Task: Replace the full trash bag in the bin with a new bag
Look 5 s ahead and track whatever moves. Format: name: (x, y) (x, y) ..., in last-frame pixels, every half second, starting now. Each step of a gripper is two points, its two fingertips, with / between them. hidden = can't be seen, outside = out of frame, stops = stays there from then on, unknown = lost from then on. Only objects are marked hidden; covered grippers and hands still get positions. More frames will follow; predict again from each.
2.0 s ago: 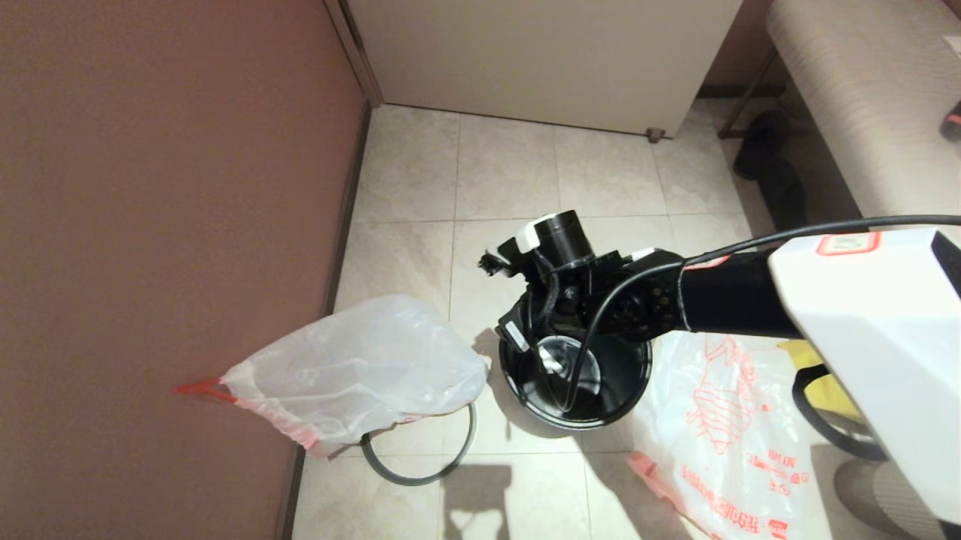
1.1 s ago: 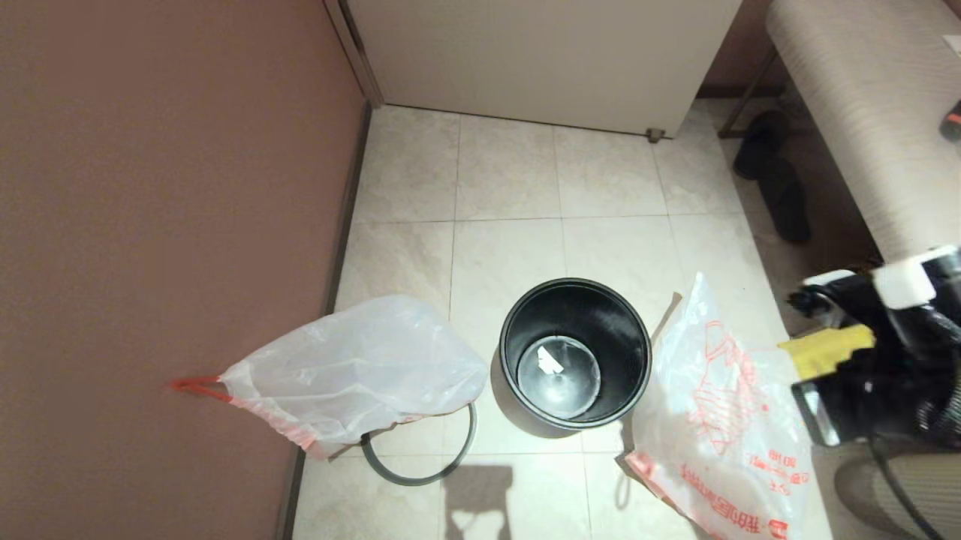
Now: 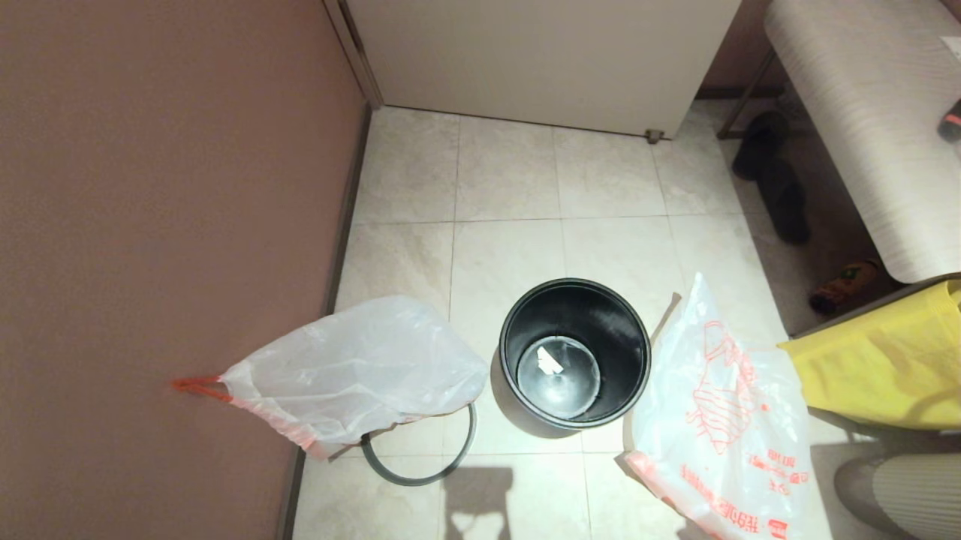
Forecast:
white plastic bag with red print: (719, 426) (719, 426) (719, 426) (719, 426) (719, 426) (719, 427) (724, 424) (756, 394) (809, 349) (824, 360) (747, 375)
robot's right gripper: outside (849, 506)/(851, 505) (773, 406)/(774, 405) (768, 382)/(772, 381) (743, 387)/(775, 381) (727, 378)/(764, 371) (748, 380)/(749, 380) (784, 369)/(785, 369) (878, 366)/(879, 366) (937, 393)/(938, 393) (840, 441)/(841, 439)

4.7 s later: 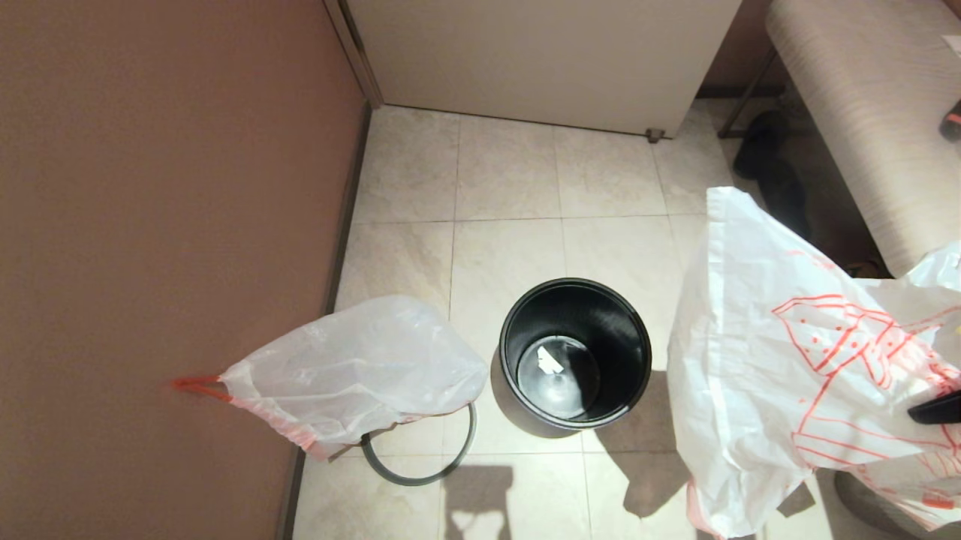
white plastic bag with red print: (812, 369) (714, 378) (615, 388) (572, 389) (583, 401) (594, 403) (602, 408) (610, 414) (620, 419) (627, 420) (618, 412)
robot's right gripper: (914, 414)/(914, 413) (786, 428)/(786, 427) (637, 375)/(637, 374) (566, 363)/(566, 363) (555, 372)/(556, 371) (582, 385)/(582, 385) (580, 377)/(580, 377) (589, 406)/(614, 389) (587, 390)/(631, 368) (593, 394)/(643, 368) (596, 383)/(652, 358)

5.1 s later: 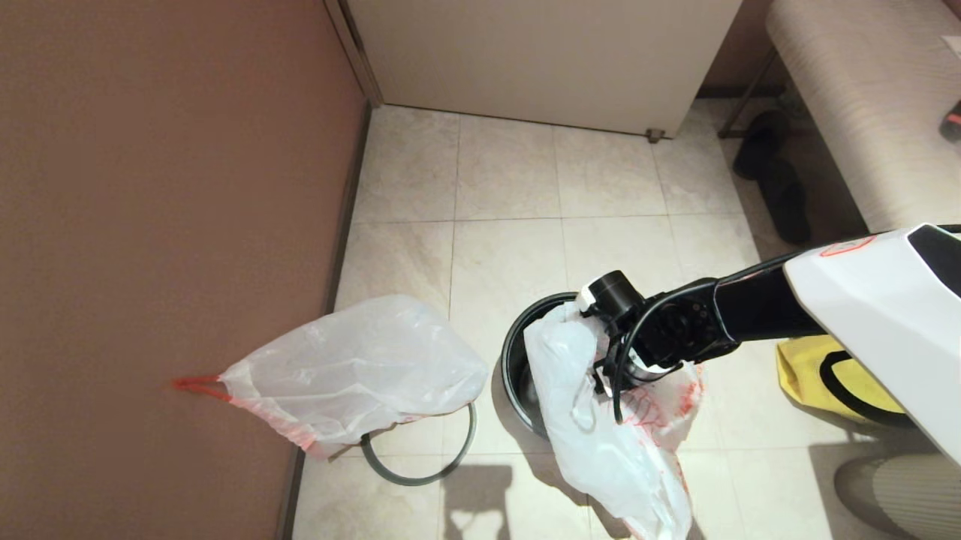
robot's right gripper: (600, 383)/(657, 357) (588, 360)/(646, 337) (566, 382)/(614, 358) (568, 394)/(613, 367) (579, 402)/(635, 376) (603, 395)/(673, 374) (706, 419)/(741, 421) (739, 444)/(740, 444) (712, 420)/(713, 421) (705, 396)/(706, 396) (706, 386)/(707, 387)

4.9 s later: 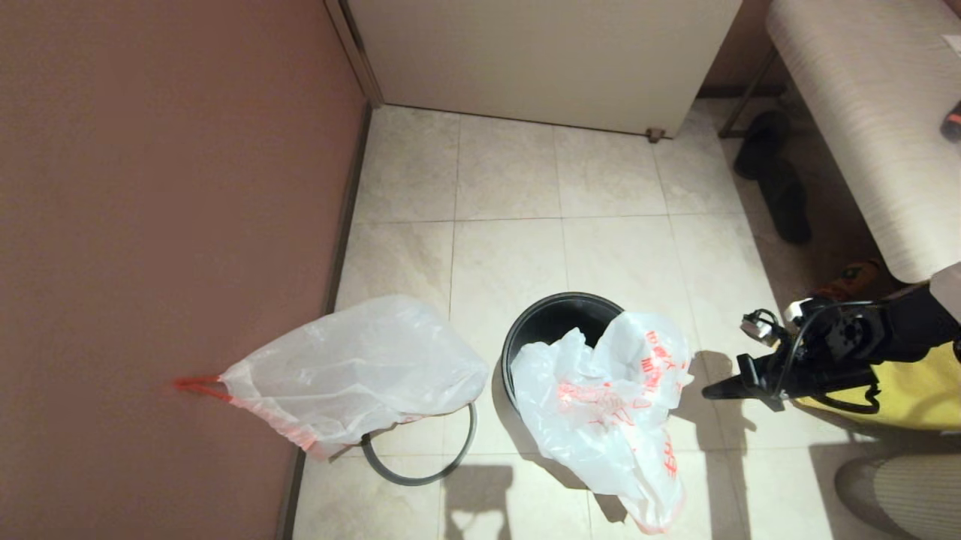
white plastic bag with red print: (605, 408) (605, 408) (605, 408) (605, 408) (605, 408) (605, 408) (605, 408) (607, 406) (613, 401) (630, 384) (631, 381)
robot's right gripper: (706, 393)/(707, 393) (714, 366)/(715, 366) (713, 371)/(713, 371) (704, 417)/(704, 417) (697, 401)/(693, 412) (678, 398)/(671, 407) (670, 387)/(661, 394) (671, 379)/(664, 384) (689, 363)/(689, 363) (704, 313)/(704, 313) (660, 340)/(660, 341)

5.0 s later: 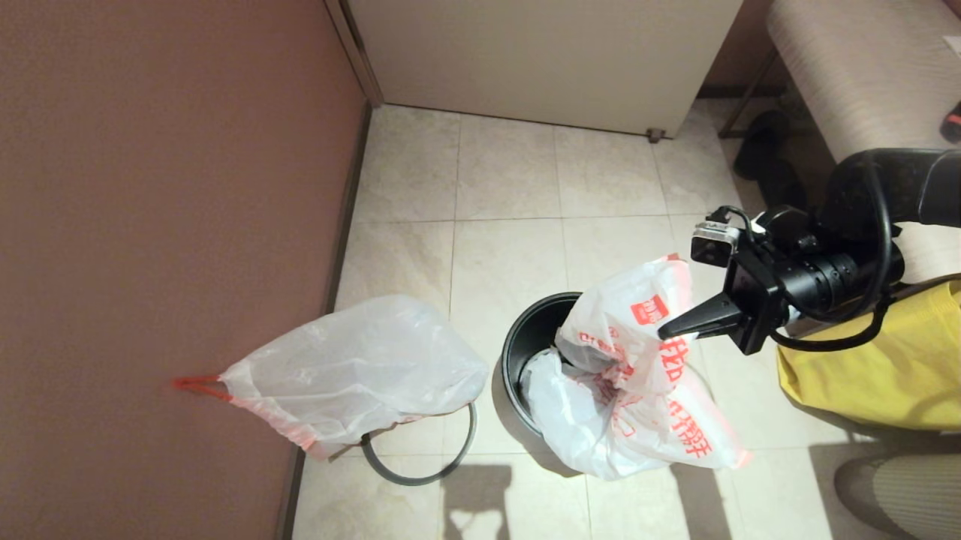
white plastic bag with red print: (631, 381) (618, 385) (602, 395) (587, 406) (580, 414) (599, 415) (601, 413) (601, 409) (603, 408) (609, 408) (620, 411)
robot's right gripper: (660, 340)/(660, 341) (603, 325)/(604, 325) (539, 370)/(541, 370) (473, 426)/(474, 425) (457, 427)/(458, 426) (469, 449)/(510, 429) (494, 484)/(555, 438) (432, 484)/(490, 430) (465, 509)/(517, 446) (491, 513)/(552, 447) (532, 460)/(604, 417)

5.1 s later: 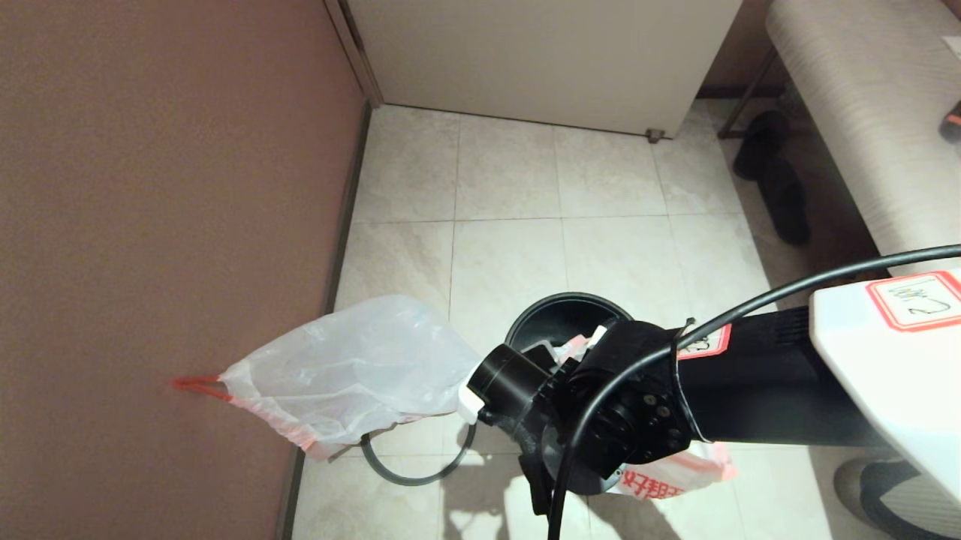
white plastic bag with red print: (622, 411) (617, 395) (616, 390) (616, 390) (616, 390) (616, 390) (616, 390) (617, 389) (620, 389) stops
robot's left gripper: outside outside outside outside outside (189, 400)/(191, 400) (412, 253)/(413, 253) (490, 294)/(521, 300) (512, 294)/(570, 304) (506, 303)/(581, 317) (505, 328)/(573, 341)
robot's right gripper: (536, 454)/(610, 415) (554, 463)/(640, 425) outside/(699, 482) (702, 493)/(732, 476) (789, 488)/(791, 488) (790, 477)/(792, 476) (774, 464)/(776, 463) (782, 458)/(783, 458) (797, 457)/(798, 456) stops

